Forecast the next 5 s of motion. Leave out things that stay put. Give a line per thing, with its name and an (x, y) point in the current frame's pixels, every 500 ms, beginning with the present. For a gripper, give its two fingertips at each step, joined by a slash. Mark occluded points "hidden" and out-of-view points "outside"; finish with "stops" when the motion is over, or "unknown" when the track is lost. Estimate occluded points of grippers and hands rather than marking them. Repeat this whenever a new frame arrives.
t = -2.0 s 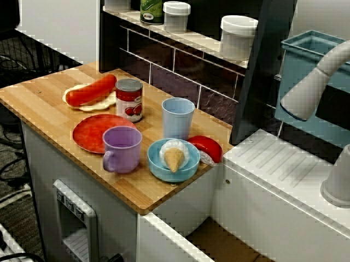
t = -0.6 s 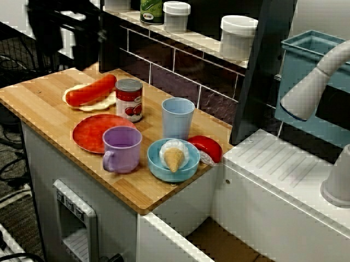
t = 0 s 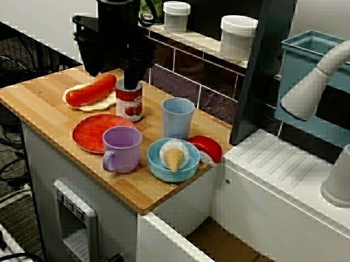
purple mug: (122, 150) (122, 150) (122, 150) (122, 150) (122, 150) (122, 150) (122, 150) (123, 150) (126, 150) (124, 142) (110, 118)
black robot gripper: (93, 75)/(130, 89) (95, 104)/(126, 120) (92, 112)/(121, 128) (92, 112)/(121, 128) (84, 120)/(113, 136) (86, 121)/(114, 136) (91, 127)/(120, 142) (96, 136)/(124, 149) (102, 142)/(125, 152) (105, 141)/(114, 145) (92, 117)/(100, 121)

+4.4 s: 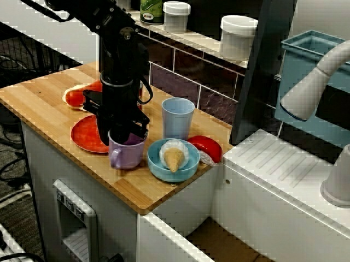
purple mug: (127, 147) (113, 123) (99, 98) (85, 78) (70, 75) (58, 78) (52, 85) (48, 92) (47, 97) (49, 99) (50, 99)
black robot gripper: (108, 146)/(117, 150) (94, 122)/(103, 125) (81, 99)/(89, 101) (67, 79)/(75, 81) (52, 76)/(61, 77) (41, 79)/(49, 80) (36, 86)/(44, 87) (32, 92)/(41, 94) (28, 95)/(41, 98) (23, 95)/(49, 100) (28, 84)/(56, 90)

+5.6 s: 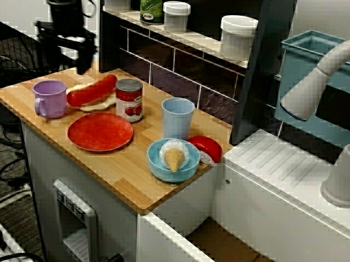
red and white tin can: (129, 100) (146, 102) (157, 104) (157, 104) (157, 104) (157, 104) (157, 104) (161, 102) stops
black robot gripper: (53, 68)/(81, 74) (81, 86)/(99, 91) (96, 106)/(102, 109) (94, 106)/(100, 108) (100, 110)/(106, 112) (116, 111)/(122, 113) (131, 110)/(137, 112) (135, 109)/(142, 112) (127, 108)/(136, 110) (105, 99)/(130, 107) (101, 95)/(131, 102)

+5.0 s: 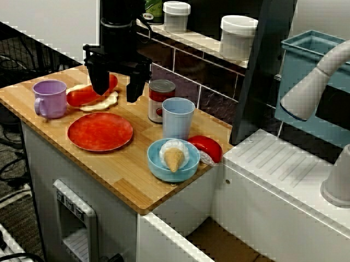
light blue cup: (177, 120) (177, 120) (177, 120) (177, 120) (177, 120) (177, 120) (177, 120) (177, 120) (174, 120) (165, 120) (149, 94)
black robot gripper: (101, 95)/(131, 102) (109, 90)/(143, 96) (121, 88)/(155, 92) (131, 93)/(166, 97) (139, 98)/(174, 102) (143, 102)/(178, 105) (146, 107)/(177, 110) (151, 112)/(173, 115) (152, 115)/(166, 117) (148, 114)/(157, 115) (130, 89)/(138, 88)

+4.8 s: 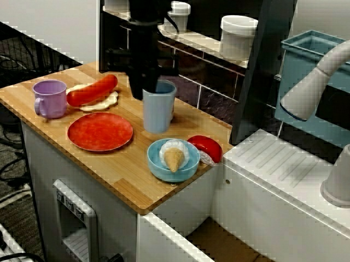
light blue cup: (159, 106) (134, 77) (126, 60) (132, 56) (137, 58) (135, 59) (129, 64) (128, 73) (129, 79) (129, 83) (130, 88)
black robot gripper: (139, 100)/(148, 100) (115, 72)/(124, 71) (107, 57)/(116, 56) (115, 53)/(123, 52) (120, 55)/(128, 54) (118, 55)/(126, 54) (113, 60)/(121, 60) (111, 68)/(119, 68) (112, 73)/(121, 73) (113, 76)/(122, 77) (113, 79)/(123, 81)

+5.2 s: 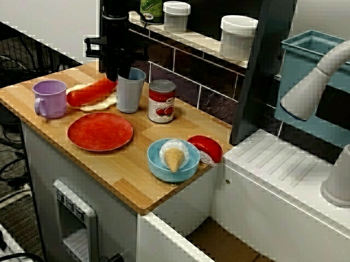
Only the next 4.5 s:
black robot gripper: (114, 81)/(124, 82) (102, 79)/(133, 81) (103, 74)/(134, 76) (104, 67)/(135, 69) (102, 67)/(134, 70) (103, 80)/(136, 84) (108, 100)/(142, 106) (127, 119)/(161, 128) (140, 135)/(175, 147) (147, 146)/(183, 158)

